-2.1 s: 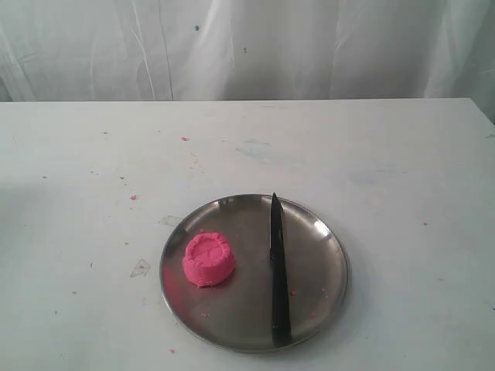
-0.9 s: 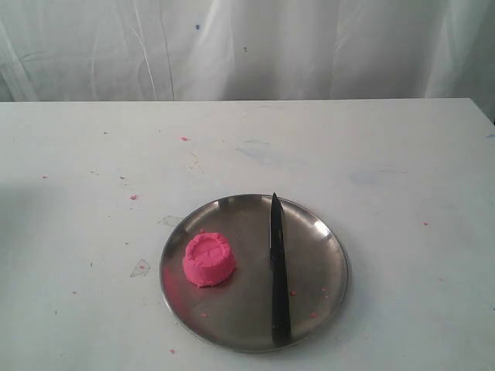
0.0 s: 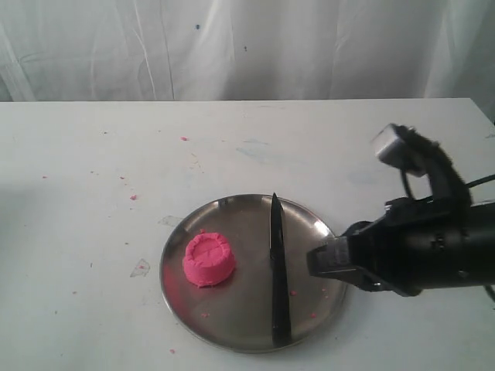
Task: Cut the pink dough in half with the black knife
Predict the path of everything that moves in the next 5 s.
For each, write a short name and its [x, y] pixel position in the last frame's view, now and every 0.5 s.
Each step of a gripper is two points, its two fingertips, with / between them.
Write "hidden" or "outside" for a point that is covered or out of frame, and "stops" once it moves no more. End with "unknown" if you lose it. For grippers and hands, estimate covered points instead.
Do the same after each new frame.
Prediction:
black knife: [279, 271] [279, 271] [279, 271] [279, 271] [282, 270] [303, 273] [333, 280] [324, 279] [313, 270] [307, 259] [301, 247]
robot's right gripper: [308, 263]/[317, 264] [276, 281]/[298, 285] [267, 272]/[297, 277] [263, 277]/[289, 282] [274, 280]/[287, 283] [307, 262]/[316, 259] [331, 284]/[340, 281] [321, 293]/[329, 288] [314, 300]/[326, 289] [318, 298]/[326, 291] [320, 260]/[327, 250]

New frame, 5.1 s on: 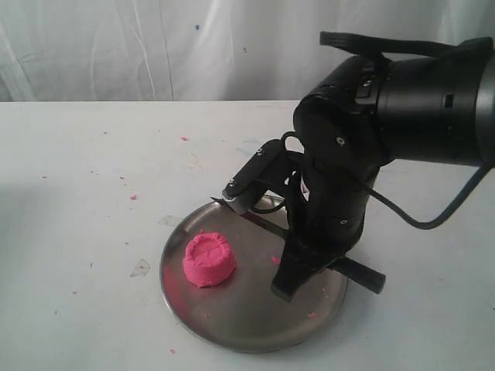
black knife: [300, 245] [285, 248] [267, 252] [259, 259] [258, 262] [258, 262] [257, 264] [251, 272] [249, 274] [251, 271] [249, 269]
robot's left gripper: outside outside outside outside [92, 221]/[94, 220] [120, 201]/[122, 200] [159, 212]/[161, 211] [169, 190]/[170, 189] [172, 192]/[173, 191] [193, 203]/[194, 201] [192, 203]/[193, 202]
robot's right gripper: [314, 265]/[321, 253] [296, 262]/[304, 251] [280, 279]/[288, 268] [274, 287]/[282, 277] [271, 284]/[279, 274] [270, 284]/[278, 273] [271, 285]/[279, 274] [262, 298]/[270, 288] [260, 299]/[268, 289] [263, 294]/[271, 284] [262, 292]/[270, 283]

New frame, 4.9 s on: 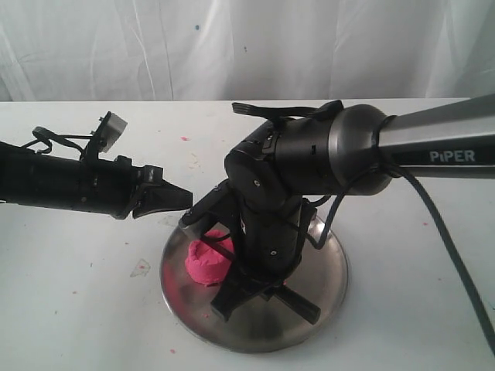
robot's left gripper: [192, 203]/[193, 202] [192, 204]/[193, 203] [192, 222]/[193, 221] [192, 225]/[194, 224] [190, 220]/[191, 219] [193, 225]/[194, 224] [194, 225]/[195, 224] [193, 227]/[194, 226] [195, 222]/[196, 221] [188, 223]/[190, 222] [197, 235]/[199, 234]

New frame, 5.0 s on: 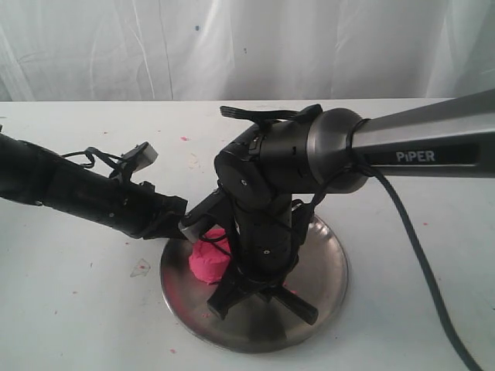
black knife: [250, 270] [249, 269] [248, 269] [249, 270] [250, 272] [250, 274] [250, 277] [249, 279] [251, 282] [256, 285] [265, 289]
robot's left gripper: [197, 235]/[199, 234] [202, 235]/[204, 234] [190, 224]/[192, 224] [195, 230]/[197, 230] [196, 230]/[198, 230] [196, 232]/[198, 232] [198, 239]/[200, 239] [194, 221]/[196, 221] [187, 202]/[189, 202] stops
robot's right gripper: [262, 297]/[270, 287] [261, 296]/[270, 286] [261, 296]/[269, 286] [260, 295]/[269, 286] [260, 301]/[268, 291] [261, 304]/[269, 294] [263, 307]/[271, 298] [262, 307]/[270, 298] [264, 310]/[272, 300] [273, 316]/[281, 306] [283, 317]/[290, 307]

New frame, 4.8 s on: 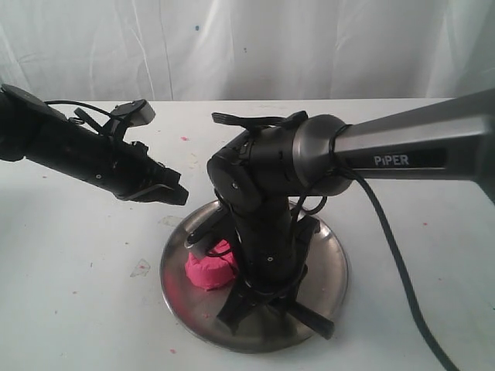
black knife: [262, 287] [270, 292] [278, 297] [281, 299] [283, 295] [278, 303] [284, 295] [284, 295] [282, 298] [279, 301] [271, 304]
robot's left gripper: [185, 199]/[187, 199] [185, 199]/[187, 199] [185, 199]/[187, 199] [185, 199]/[187, 199] [185, 199]/[187, 199] [185, 199]/[187, 199] [185, 199]/[187, 199] [185, 199]/[187, 199] [185, 201]/[187, 200] [186, 201]/[187, 201] [180, 181]/[182, 181]
robot's right gripper: [279, 315]/[286, 305] [292, 321]/[299, 310] [298, 323]/[305, 313] [300, 328]/[307, 317] [306, 320]/[313, 308] [295, 335]/[302, 324] [303, 324]/[310, 313] [309, 314]/[316, 303] [303, 324]/[310, 313] [298, 331]/[305, 320] [286, 337]/[293, 327]

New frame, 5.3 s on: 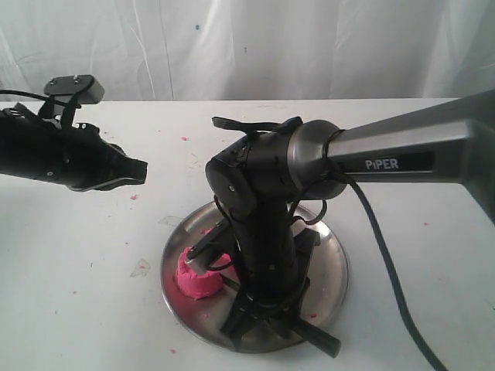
black knife: [267, 304] [268, 264] [270, 205] [275, 190] [278, 199] [278, 223] [278, 247] [284, 258] [286, 272] [270, 275] [264, 276]
robot's right gripper: [283, 334]/[291, 324] [287, 294]/[294, 283] [282, 232]/[291, 222] [276, 205]/[287, 196] [273, 227]/[285, 224] [255, 241]/[265, 246] [258, 264]/[267, 269] [267, 282]/[276, 287] [269, 287]/[278, 293] [272, 269]/[287, 277] [303, 231]/[313, 233]

